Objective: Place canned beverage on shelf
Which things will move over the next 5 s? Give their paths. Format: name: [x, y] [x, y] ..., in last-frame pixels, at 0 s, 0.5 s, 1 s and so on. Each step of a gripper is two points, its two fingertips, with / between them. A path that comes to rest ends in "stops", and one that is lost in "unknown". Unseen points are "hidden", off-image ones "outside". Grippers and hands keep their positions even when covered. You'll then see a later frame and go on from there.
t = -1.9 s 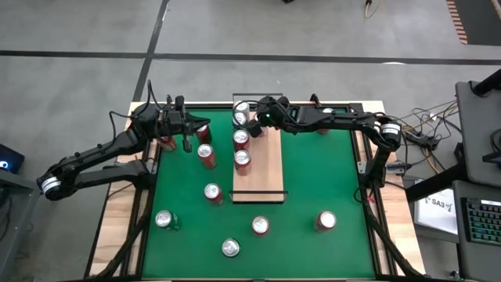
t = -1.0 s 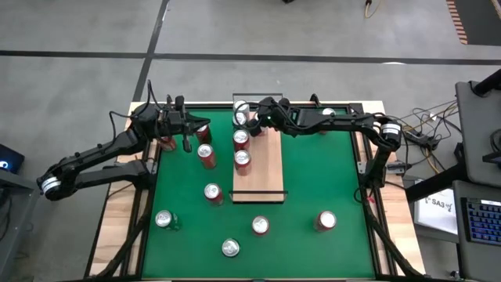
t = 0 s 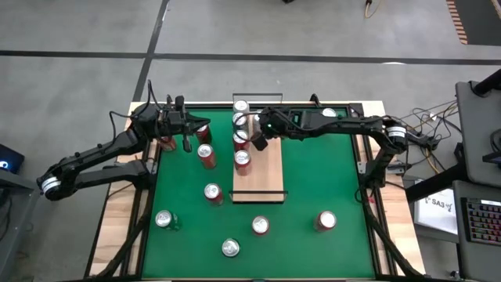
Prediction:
silver and pink can: [260, 124] [260, 122] [261, 119] [261, 117] [260, 116] [259, 114] stops
robot's right gripper: [261, 127]/[261, 127] [258, 123]/[258, 123] [258, 118]/[258, 118] [268, 121]/[268, 121] [261, 117]/[261, 117] [258, 115]/[258, 115] [257, 113]/[257, 113] [266, 119]/[266, 119] [270, 107]/[270, 107] [267, 109]/[267, 109] [267, 109]/[267, 109]

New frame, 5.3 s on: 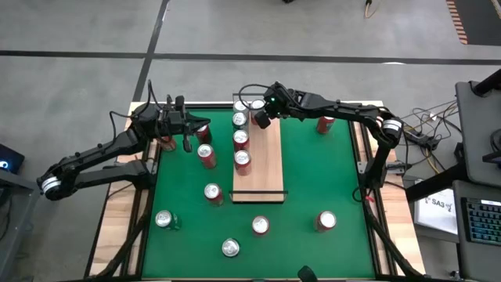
robot's right gripper: [265, 108]/[265, 108] [265, 109]/[265, 109] [268, 111]/[268, 110] [281, 114]/[281, 114] [291, 110]/[291, 110] [313, 109]/[314, 108] [311, 108]/[325, 103] [314, 109]/[331, 104] [322, 113]/[338, 110] [318, 121]/[334, 117] [319, 121]/[331, 118]

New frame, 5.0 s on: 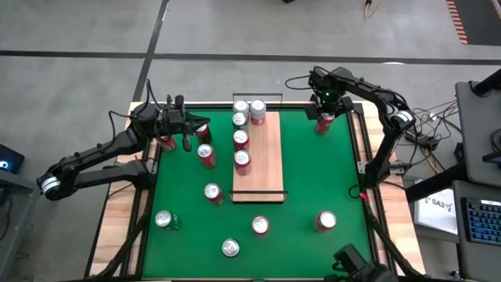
red can: [326, 121] [310, 118] [291, 139] [284, 153] [279, 159] [275, 165] [274, 166] stops
robot's left gripper: [210, 119]/[210, 119] [210, 119]/[210, 119] [210, 119]/[210, 119] [210, 119]/[210, 119] [210, 119]/[210, 119] [210, 119]/[210, 119] [210, 125]/[210, 125] [217, 137]/[217, 137] [225, 144]/[225, 144] [226, 155]/[226, 155] [236, 159]/[236, 159]
robot's right gripper: [319, 121]/[331, 118] [307, 117]/[321, 113] [285, 141]/[298, 135] [279, 155]/[292, 148] [276, 160]/[288, 153] [271, 166]/[284, 159] [270, 170]/[282, 162] [268, 169]/[280, 160] [263, 168]/[276, 157] [268, 159]/[275, 143] [283, 154]/[286, 146]

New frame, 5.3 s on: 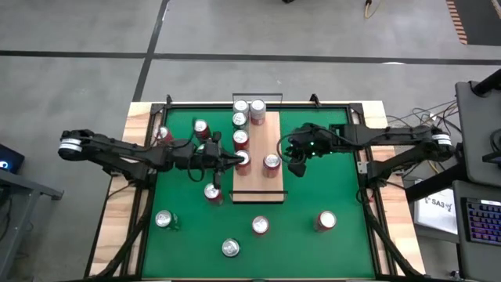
robot's left gripper: [244, 159]/[244, 159] [255, 163]/[255, 163] [268, 166]/[268, 166] [269, 165]/[269, 165] [268, 163]/[268, 163] [269, 161]/[269, 161] [264, 174]/[264, 174] [265, 171]/[265, 171] [265, 171]/[265, 171] [265, 169]/[265, 169] [265, 165]/[265, 165]
robot's right gripper: [284, 154]/[285, 152] [280, 155]/[280, 155] [278, 154]/[278, 154] [277, 158]/[277, 158] [277, 162]/[277, 162] [277, 167]/[277, 167] [279, 157]/[279, 157] [274, 151]/[274, 151] [273, 154]/[273, 154] [274, 160]/[274, 160] [277, 164]/[277, 164]

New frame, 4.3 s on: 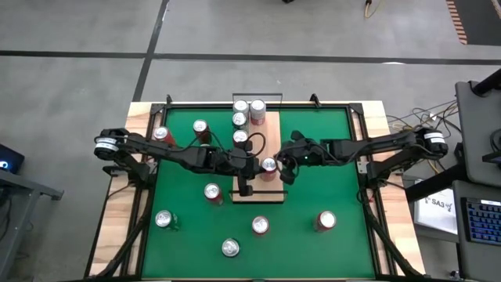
robot's left gripper: [265, 169]/[265, 169] [265, 167]/[265, 167] [263, 163]/[263, 163] [263, 175]/[263, 175] [259, 180]/[259, 180] [261, 173]/[261, 173] [260, 170]/[260, 170] [260, 169]/[260, 169] [262, 166]/[262, 166] [252, 157]/[252, 157] [221, 143]/[221, 143]
robot's right gripper: [273, 158]/[273, 158] [276, 163]/[276, 163] [279, 165]/[279, 165] [276, 157]/[276, 157] [267, 149]/[267, 149] [265, 153]/[265, 153] [268, 158]/[268, 158] [272, 162]/[272, 162] [276, 158]/[276, 158] [266, 152]/[266, 152] [263, 161]/[263, 161]

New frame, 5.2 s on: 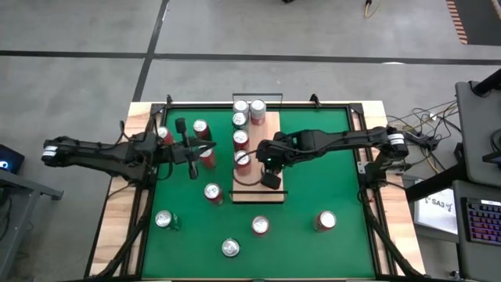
red can: [268, 172] [265, 168] [263, 166] [263, 165] [262, 165] stops
robot's right gripper: [265, 165]/[265, 165] [264, 162]/[264, 162] [266, 156]/[266, 156] [265, 155]/[265, 155] [257, 161]/[257, 161] [255, 163]/[255, 163] [256, 159]/[256, 159] [255, 160]/[255, 160] [258, 177]/[258, 177] [258, 175]/[258, 175] [256, 173]/[256, 173]

